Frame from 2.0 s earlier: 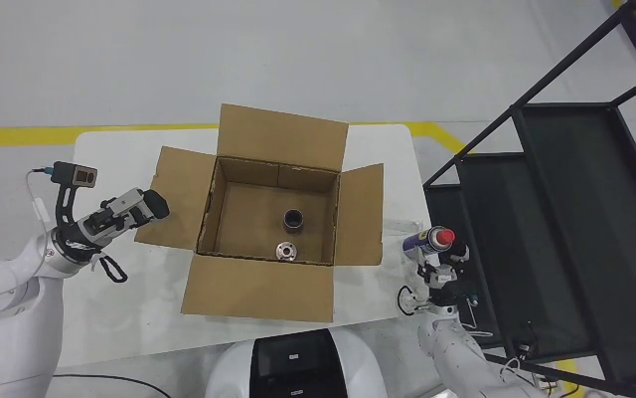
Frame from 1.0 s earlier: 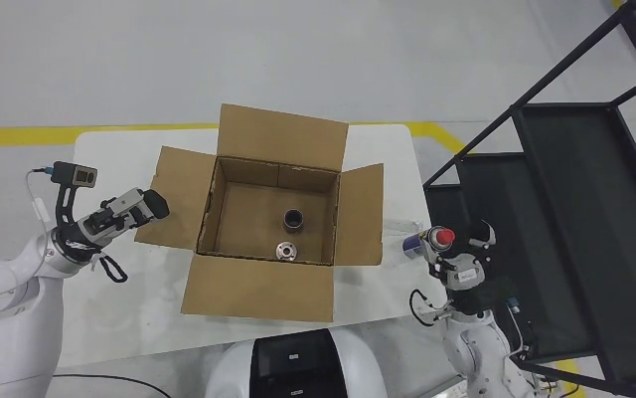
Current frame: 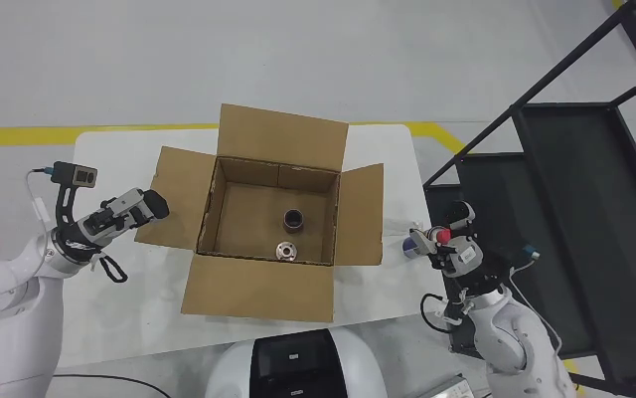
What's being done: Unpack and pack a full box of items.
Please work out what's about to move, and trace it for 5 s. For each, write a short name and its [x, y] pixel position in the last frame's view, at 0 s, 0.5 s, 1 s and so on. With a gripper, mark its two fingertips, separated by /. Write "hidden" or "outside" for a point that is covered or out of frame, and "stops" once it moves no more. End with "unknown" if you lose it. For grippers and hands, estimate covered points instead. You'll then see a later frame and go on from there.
robot's right gripper: [409, 234]/[453, 202] [403, 228]/[450, 194] [347, 226]/[389, 196] [336, 227]/[380, 196] [319, 240]/[357, 211] [282, 221]/[328, 205] [281, 223]/[328, 203] [260, 235]/[305, 207] [269, 233]/[311, 202] [271, 237]/[313, 209] [279, 228]/[301, 213]

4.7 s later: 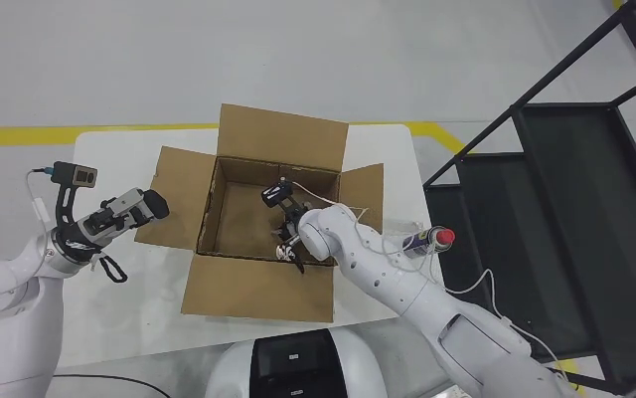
dark metal tube: [293, 220] [288, 212] [295, 201] [342, 186] [346, 186] [369, 184] [397, 202] [420, 220] [416, 223] [412, 242] [408, 261]
robot's right gripper: [270, 237]/[311, 210] [277, 225]/[296, 212] [275, 212]/[297, 194] [324, 195]/[347, 180] [324, 195]/[347, 180] [338, 194]/[361, 178] [406, 210]/[427, 197] [402, 223]/[421, 212] [400, 232]/[419, 217] [404, 275]/[423, 257] [403, 275]/[422, 257]

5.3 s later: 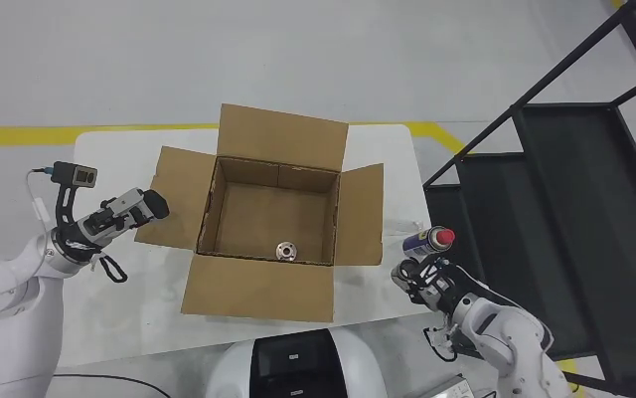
dark metal tube: [405, 273] [392, 268] [387, 267] [387, 270] [387, 270] [387, 270] [387, 270] hidden hidden hidden hidden
robot's left gripper: [169, 198]/[138, 194] [169, 198]/[138, 194] [169, 198]/[138, 194] [169, 198]/[138, 194] [169, 198]/[138, 194] [169, 198]/[138, 194] [169, 198]/[138, 194] [162, 201]/[140, 197] [113, 197]/[107, 188] [144, 211]/[156, 202] [161, 254]/[164, 249]
robot's right gripper: [392, 278]/[409, 261] [379, 274]/[395, 258] [373, 271]/[389, 257] [372, 286]/[406, 254] [378, 312]/[408, 261] [373, 302]/[407, 245] [373, 298]/[408, 243] [326, 280]/[362, 218] [302, 272]/[336, 213] stops

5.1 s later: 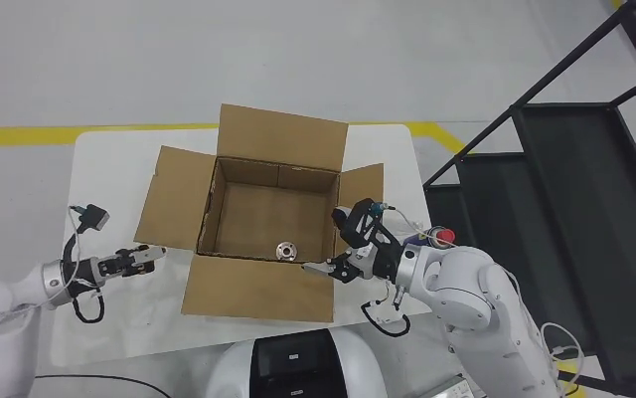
robot's left gripper: [158, 255]/[162, 250] [134, 217]/[148, 213] [153, 236]/[174, 240] [132, 228]/[144, 228] [114, 204]/[106, 201] stops
robot's right gripper: [302, 272]/[336, 213] [302, 272]/[336, 213] [302, 272]/[336, 213] [302, 272]/[336, 213] [294, 254]/[330, 213] [290, 238]/[330, 201] [290, 238]/[330, 201] [293, 234]/[332, 195] [286, 243]/[313, 193] [279, 246]/[304, 197] [286, 263]/[301, 212]

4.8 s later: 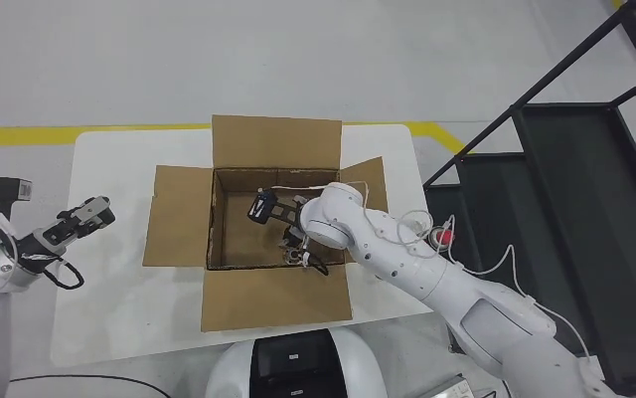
silver metal flange: [293, 255] [293, 255] [293, 255] [293, 252] [293, 248] [292, 240] [292, 240] [292, 240] [292, 240] hidden hidden
robot's right gripper: [280, 251]/[303, 201] [293, 260]/[303, 209] [292, 262]/[300, 213] [294, 243]/[307, 195] [292, 261]/[300, 211] [290, 242]/[305, 193] [284, 259]/[296, 210] [291, 248]/[296, 225] [291, 244]/[294, 229] [291, 241]/[293, 231] [283, 238]/[285, 228]

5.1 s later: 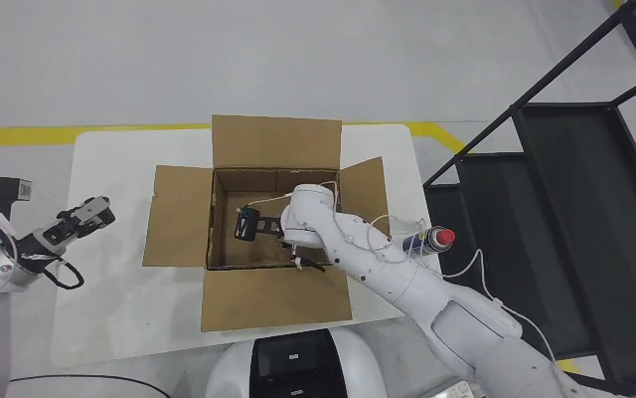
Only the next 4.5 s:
silver metal flange: hidden [300, 235] [324, 240] [338, 237] [383, 227] [410, 242] [415, 260] [418, 266] [418, 278] [405, 283]
robot's right gripper: [283, 238]/[285, 227] [294, 245]/[297, 232] [321, 249]/[326, 237] [321, 249]/[326, 237] [369, 236]/[376, 224] [413, 249]/[420, 239] [412, 269]/[419, 259] [412, 269]/[419, 259] [427, 290]/[432, 280] [414, 286]/[419, 278]

